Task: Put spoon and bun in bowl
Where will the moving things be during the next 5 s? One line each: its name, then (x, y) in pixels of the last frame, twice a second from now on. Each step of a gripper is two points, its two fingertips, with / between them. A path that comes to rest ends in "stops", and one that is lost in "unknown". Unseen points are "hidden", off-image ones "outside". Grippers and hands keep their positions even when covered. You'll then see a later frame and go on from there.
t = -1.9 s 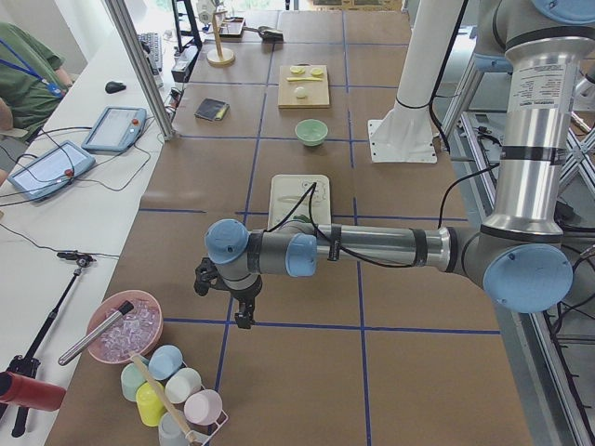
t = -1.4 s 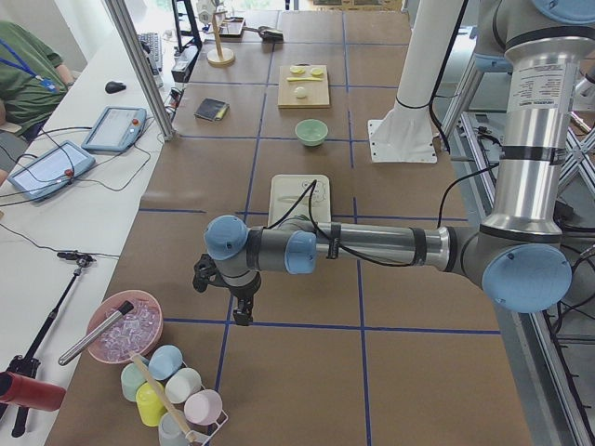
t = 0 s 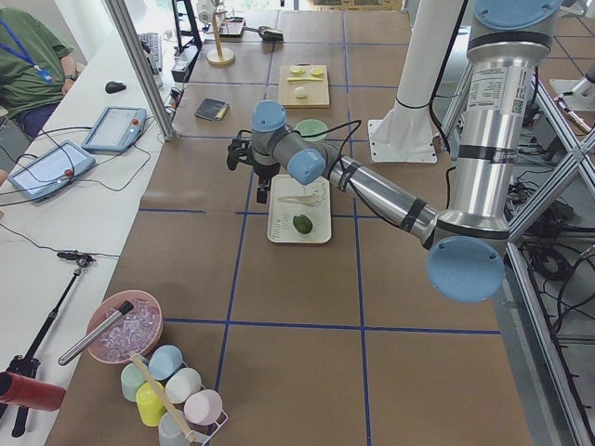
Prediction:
robot's left gripper: (264, 202)/(269, 178) (279, 195)/(281, 173) (286, 195)/(287, 176) (289, 201)/(289, 183) (291, 204)/(291, 188) (292, 203)/(292, 190) (291, 204)/(291, 193) (291, 203)/(291, 195) stops
robot's right gripper: (286, 7)/(286, 1) (284, 10)/(285, 5) (285, 16)/(287, 11) (285, 22)/(287, 17) (285, 26)/(288, 21) (286, 28)/(289, 23) (286, 29)/(289, 24) (286, 30)/(289, 25) (286, 30)/(289, 25) (287, 30)/(289, 25) (288, 36)/(290, 30)

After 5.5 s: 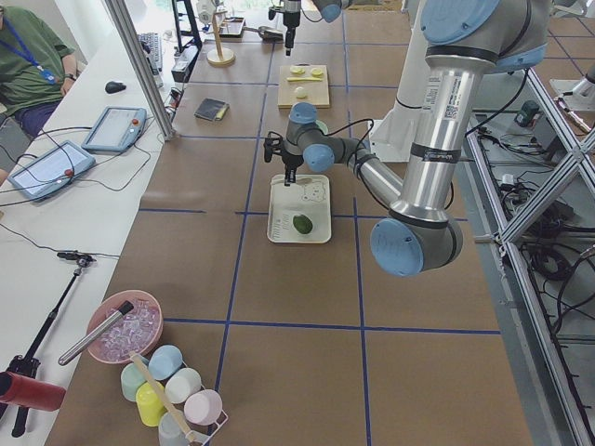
white spoon: (293, 182) (288, 173) (286, 169) (286, 168) (286, 168) (292, 153) (298, 138) (304, 135) stops
robot's left gripper: (287, 185)/(287, 182) (281, 175)/(281, 171) (280, 172)/(280, 169) (280, 172)/(280, 168) (281, 172)/(281, 168) (279, 161)/(279, 157) (293, 139)/(292, 136) (303, 132)/(302, 128) (304, 129)/(303, 125) (300, 133)/(295, 115) (284, 137)/(282, 119)
robot's right gripper: (291, 57)/(294, 49) (298, 85)/(300, 76) (302, 95)/(304, 85) (302, 97)/(304, 87) (301, 96)/(302, 89) (298, 91)/(298, 89) (295, 84)/(295, 82) (293, 77)/(294, 75) (293, 76)/(294, 74) (292, 77)/(293, 75) (293, 92)/(294, 90)

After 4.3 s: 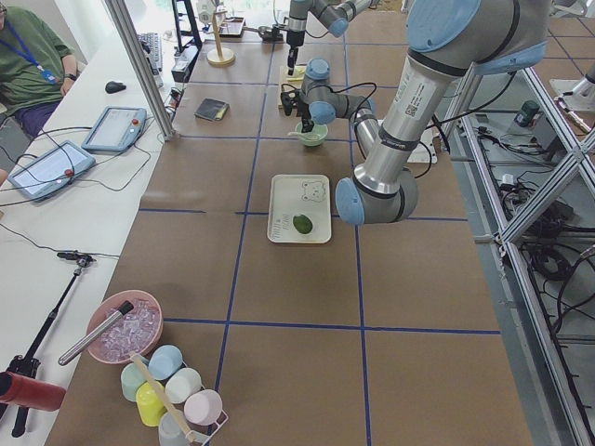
robot's left gripper: (303, 132)/(299, 118) (290, 134)/(287, 115) (271, 152)/(272, 134) (250, 176)/(256, 159) (231, 197)/(242, 180) (211, 233)/(228, 213) (216, 296)/(233, 268) (242, 317)/(253, 285) (249, 321)/(257, 288) stops
robot's right gripper: (293, 76)/(294, 74) (292, 84)/(293, 83) (298, 105)/(300, 104) (306, 117)/(307, 115) (306, 118)/(310, 113) (301, 105)/(306, 99) (289, 70)/(292, 62) (286, 40)/(286, 33) (284, 22)/(283, 15) (288, 11)/(286, 4) (294, 10)/(293, 3)

